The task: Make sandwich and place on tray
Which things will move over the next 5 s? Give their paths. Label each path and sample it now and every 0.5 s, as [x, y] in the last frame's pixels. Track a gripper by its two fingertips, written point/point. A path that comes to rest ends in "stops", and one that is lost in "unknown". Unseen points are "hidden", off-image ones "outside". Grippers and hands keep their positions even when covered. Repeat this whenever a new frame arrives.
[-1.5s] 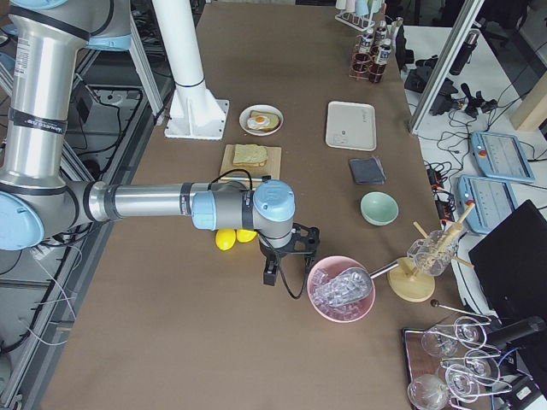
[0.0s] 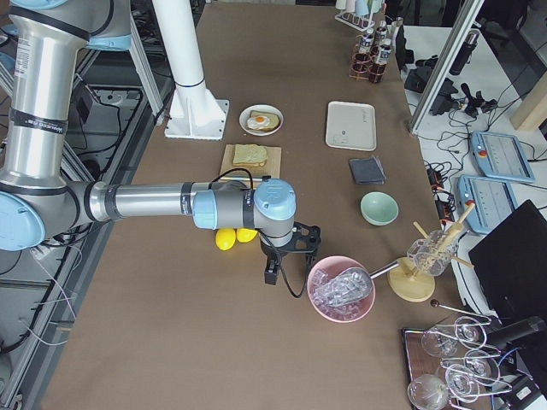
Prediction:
robot's left gripper: outside outside outside outside/[317, 3] [322, 18]/[317, 24] [314, 42]/[312, 48] [306, 62]/[305, 68] [304, 67]/[303, 72] stops
robot's right gripper: [279, 250]/[273, 279] [285, 244]/[280, 273] [300, 222]/[303, 250] [308, 189]/[314, 216] [308, 158]/[309, 182] [287, 146]/[286, 167] [264, 138]/[260, 157] [246, 143]/[243, 160] [245, 154]/[242, 170] [241, 156]/[238, 171] [239, 157]/[236, 169]

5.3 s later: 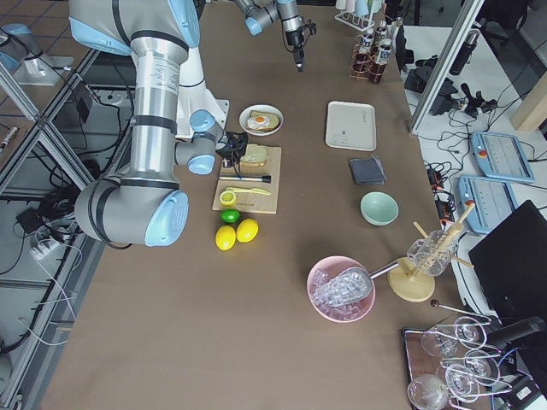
plain bread slice: [251, 155] [254, 147] [257, 136] [260, 123] [261, 113] [261, 110] [263, 112] stops
robot's left gripper: [302, 68]/[300, 73] [302, 68]/[300, 73] [301, 69]/[299, 73] [299, 71]/[297, 76] [299, 72]/[296, 77] [299, 72]/[296, 77] [297, 74]/[294, 79] [296, 74]/[294, 80] [296, 74]/[293, 79] [294, 76]/[291, 81] [285, 83]/[282, 88]
robot's right gripper: [238, 160]/[237, 163] [238, 150]/[238, 152] [244, 140]/[244, 142] [250, 122]/[249, 123] [246, 112]/[246, 114] [246, 111]/[246, 112] [250, 114]/[250, 116] [251, 115]/[251, 116] [252, 116]/[251, 119] [260, 109]/[257, 124] [287, 121]/[283, 139]

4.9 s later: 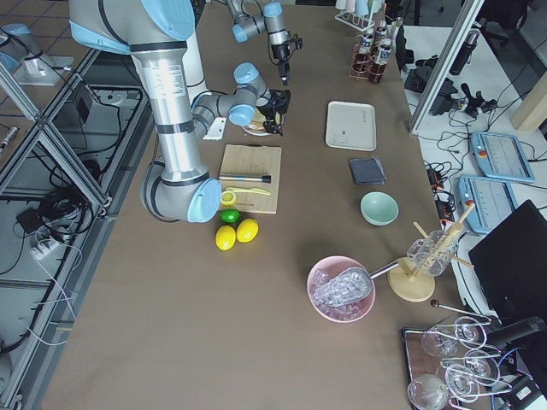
plain bread slice: [265, 114] hidden hidden [265, 114] [267, 114] [269, 113] [272, 113] [296, 105] [321, 101] [343, 106] [358, 113]
round white plate: [261, 120] [261, 120] [261, 120] [261, 120] [263, 119] [265, 118] [268, 117] [292, 108] [317, 104] [339, 109] [354, 115]
bread slice with fried egg: [262, 121] hidden hidden hidden hidden hidden [270, 119] [295, 110] [319, 106] [341, 111] [355, 118]
robot's left gripper: [288, 81]/[285, 86] [274, 90]/[272, 95] [265, 101]/[264, 103] [265, 105]/[264, 108] [265, 107]/[265, 110] [265, 108]/[265, 109] [270, 106]/[270, 106] [291, 96]/[291, 97] [318, 89]/[318, 89] [344, 92]/[344, 92] [351, 102]/[351, 102]
robot's right gripper: [281, 116]/[277, 133] [301, 138]/[301, 156] [309, 159]/[312, 178] [309, 164]/[312, 184] [309, 164]/[312, 185] [309, 165]/[312, 185] [309, 167]/[312, 187] [304, 185]/[306, 207] [300, 217]/[304, 242] [289, 250]/[296, 278] [283, 259]/[290, 288]

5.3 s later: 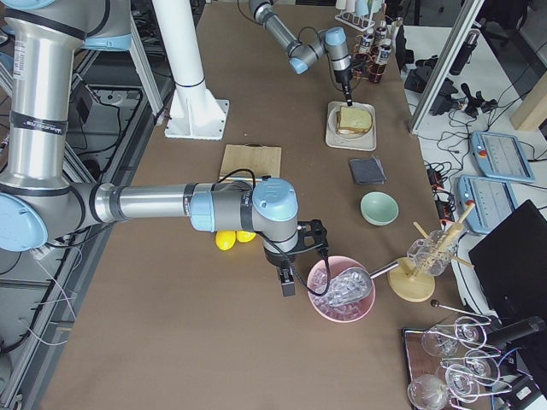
robot's left gripper: [348, 107]/[348, 107] [349, 102]/[350, 107] [344, 86]/[344, 93] [335, 57]/[333, 62] [330, 30]/[326, 36] [315, 9]/[308, 16] outside/[302, 5] outside outside stops
robot's right gripper: [281, 261]/[288, 291] [280, 262]/[285, 293] [274, 267]/[279, 297] [265, 277]/[267, 308] [268, 270]/[265, 301] [273, 265]/[268, 296] stops

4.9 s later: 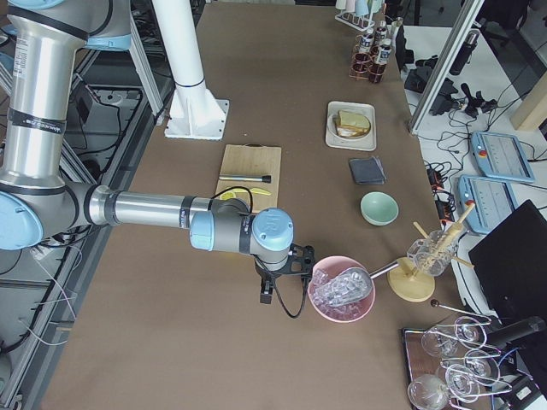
robot's right gripper: [271, 265]/[267, 296] [271, 265]/[267, 295] [271, 264]/[267, 294] [266, 264]/[261, 294] [264, 264]/[260, 293] [264, 260]/[261, 290] stops

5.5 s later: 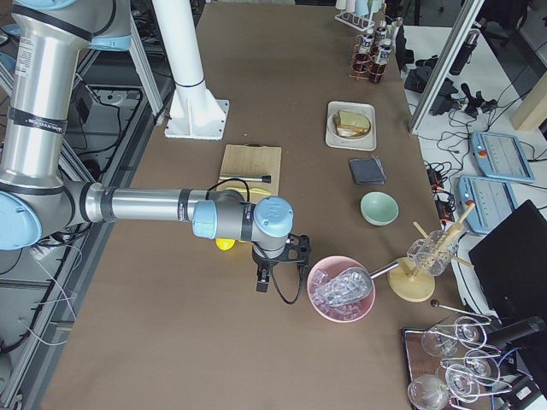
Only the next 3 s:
robot's left gripper: outside/[296, 1] outside/[296, 1] outside/[295, 2] outside/[293, 3] outside/[290, 4] outside/[289, 5] [289, 3]/[288, 9]
robot's right gripper: [265, 256]/[262, 285] [266, 255]/[263, 284] [266, 255]/[263, 284] [264, 254]/[262, 282] [267, 249]/[265, 277] stops

